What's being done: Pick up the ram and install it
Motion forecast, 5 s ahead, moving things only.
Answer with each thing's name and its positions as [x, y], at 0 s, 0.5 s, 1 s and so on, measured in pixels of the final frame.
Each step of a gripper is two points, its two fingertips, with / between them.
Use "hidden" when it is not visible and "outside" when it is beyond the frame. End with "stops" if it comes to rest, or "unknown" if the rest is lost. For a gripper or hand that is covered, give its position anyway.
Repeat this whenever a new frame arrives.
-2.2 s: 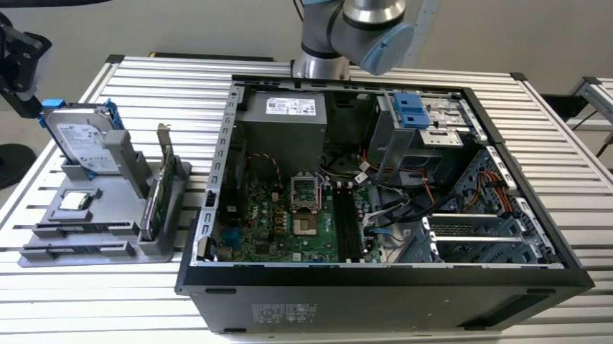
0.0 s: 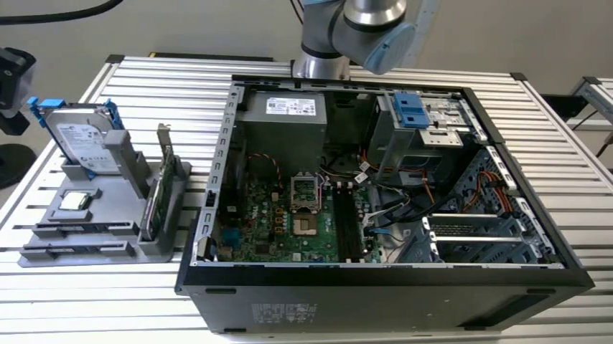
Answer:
gripper: [18, 130]/[18, 130] [15, 133]/[15, 133] [13, 136]/[13, 136] [11, 139]/[11, 139] [11, 141]/[11, 141] [9, 144]/[9, 144] stops

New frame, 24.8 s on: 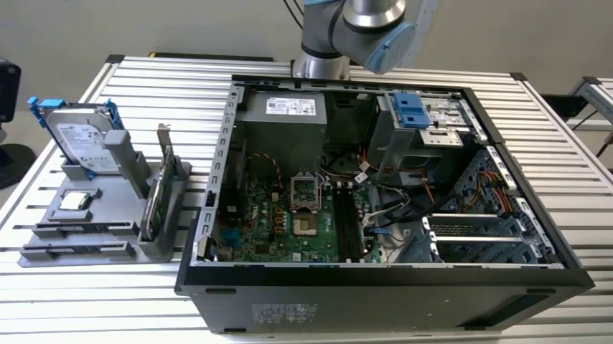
gripper: [1, 164]/[1, 164] [4, 166]/[4, 166] [8, 169]/[8, 169] [13, 171]/[13, 171] [15, 172]/[15, 172] [16, 173]/[16, 173] [16, 173]/[16, 173] [19, 176]/[19, 176] [22, 179]/[22, 179] [24, 181]/[24, 181] [26, 182]/[26, 182]

